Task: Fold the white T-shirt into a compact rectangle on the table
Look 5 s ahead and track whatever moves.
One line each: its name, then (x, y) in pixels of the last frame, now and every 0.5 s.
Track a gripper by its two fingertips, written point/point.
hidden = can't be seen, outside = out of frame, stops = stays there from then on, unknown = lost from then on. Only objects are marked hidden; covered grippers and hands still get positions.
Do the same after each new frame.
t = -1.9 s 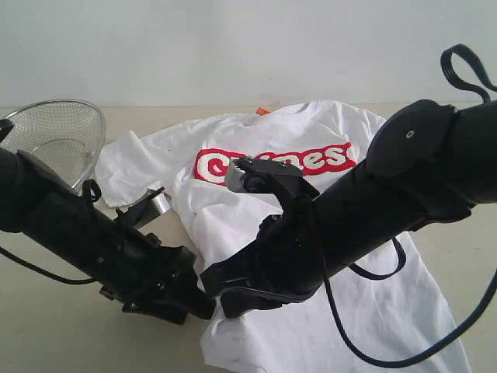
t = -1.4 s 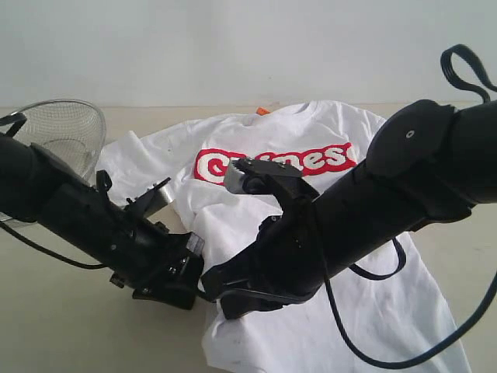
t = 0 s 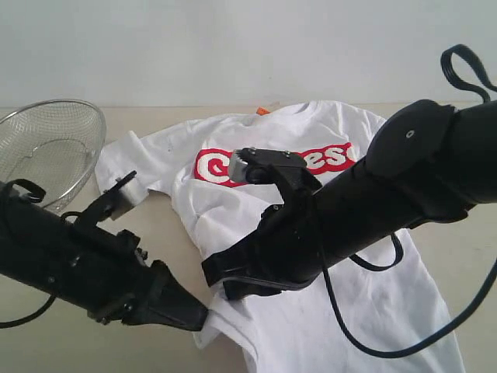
robot's left gripper: (190, 320)/(208, 323) (168, 367)/outside outside (190, 348)/(192, 354) (177, 349)/(179, 355) (175, 305)/(204, 351) (195, 317)/outside (211, 300)/(237, 353) (217, 320)/(220, 324) (216, 334)/(218, 338) (210, 335)/(212, 339)
robot's right gripper: (226, 290)/(226, 290) (226, 289)/(226, 289) (226, 286)/(227, 286) (226, 286)/(227, 286) (227, 285)/(227, 285) (227, 284)/(227, 284) (227, 284)/(227, 284) (227, 284)/(227, 283) (220, 291)/(232, 287) (244, 271)/(262, 269) (382, 353)/(382, 353)

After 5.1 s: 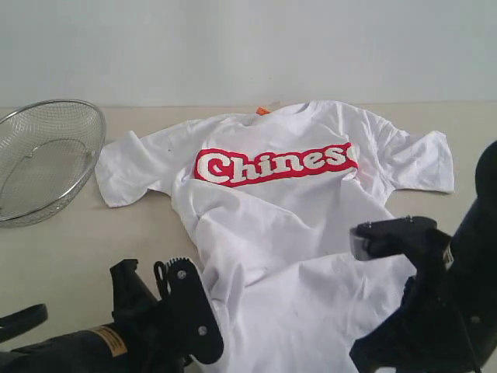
white T-shirt: (297, 237) (294, 238) (292, 239) (292, 239) (292, 239) (292, 239) (292, 239) (291, 239) (288, 240) stops
robot's left gripper: (201, 331)/(203, 335) (154, 354)/(156, 358) (141, 337)/(144, 341) (166, 295)/(169, 296) (172, 318)/(175, 319) (185, 325)/(188, 326) (190, 332)/(192, 333) (173, 340)/(176, 341) (127, 336)/(130, 337) (89, 354)/(92, 355) (141, 169)/(144, 169)
robot's right gripper: outside outside outside outside outside outside outside outside outside outside (399, 345)/(400, 345)

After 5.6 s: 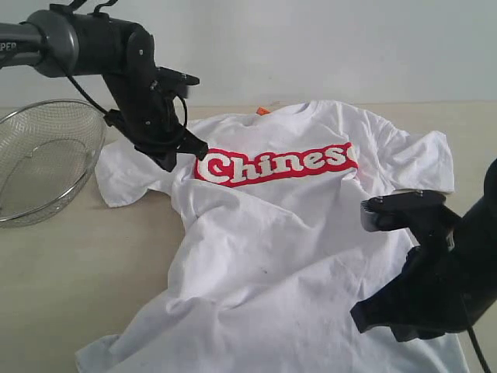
robot's left gripper: (171, 166)/(173, 167) (165, 185)/(167, 186) (163, 182)/(165, 184) (161, 166)/(163, 167) (181, 143)/(183, 143) (206, 65)/(208, 66) (178, 73)/(180, 74) (143, 103)/(146, 104) (103, 184)/(106, 185) (75, 290)/(77, 292) (86, 371)/outside
robot's right gripper: (394, 335)/(394, 335) (391, 332)/(391, 331) (390, 332)/(391, 332) (388, 332)/(389, 331) (384, 325)/(385, 325) (411, 363)/(411, 363) (417, 371)/(417, 370) outside outside (369, 331)/(369, 330) (231, 326)/(232, 326)

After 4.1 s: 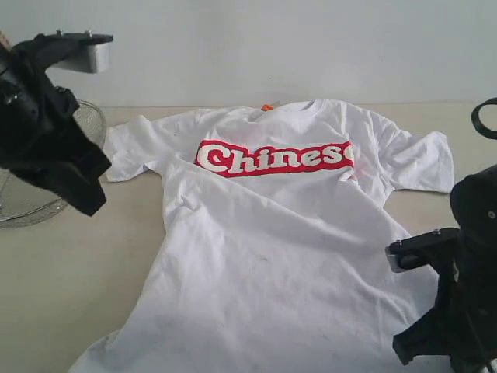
robot's left gripper: (96, 204)/(99, 206) (72, 320)/(75, 322) outside outside outside outside (117, 371)/(119, 371) (123, 354)/(125, 356) (123, 353)/(125, 356) (126, 353)/(128, 356) (128, 351)/(130, 353)
robot's right gripper: outside (328, 334)/(328, 333) (226, 320)/(226, 320) (226, 330)/(226, 330) (226, 334)/(226, 334) (227, 332)/(228, 332) (343, 161)/(343, 161) (368, 169)/(369, 169) (373, 180)/(373, 180) (390, 180)/(390, 180) (419, 171)/(419, 171)

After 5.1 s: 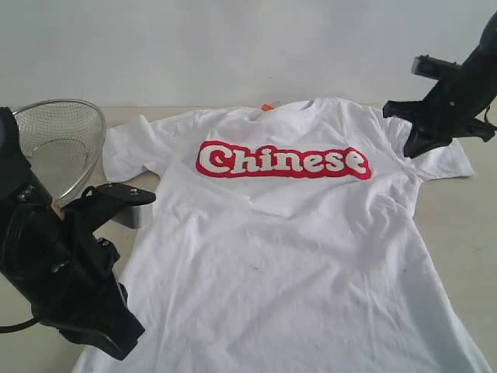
robot's left gripper: (128, 350)/(131, 352) (131, 344)/(134, 346) (132, 342)/(135, 344) (131, 345)/(133, 347) (128, 351)/(130, 353) (126, 354)/(128, 357) (126, 355)/(128, 357) (121, 363)/(124, 365) outside outside outside
robot's right gripper: (405, 155)/(406, 155) (420, 268)/(420, 268) outside outside outside outside outside outside outside (457, 361)/(457, 361) (445, 362)/(445, 362)

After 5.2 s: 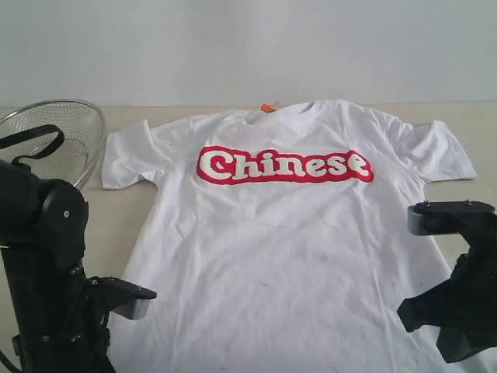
robot's left gripper: outside outside (164, 298)/(167, 299) (165, 294)/(168, 296) (165, 294)/(168, 295) (166, 290)/(169, 292) stops
robot's right gripper: (443, 358)/(443, 358) (415, 287)/(416, 287) (438, 158)/(466, 179) (432, 166)/(454, 190) (450, 157)/(471, 181) (452, 158)/(473, 181) (435, 161)/(457, 184) (446, 175)/(447, 176) (432, 166)/(432, 166) (441, 136)/(441, 136) (356, 139)/(356, 139)

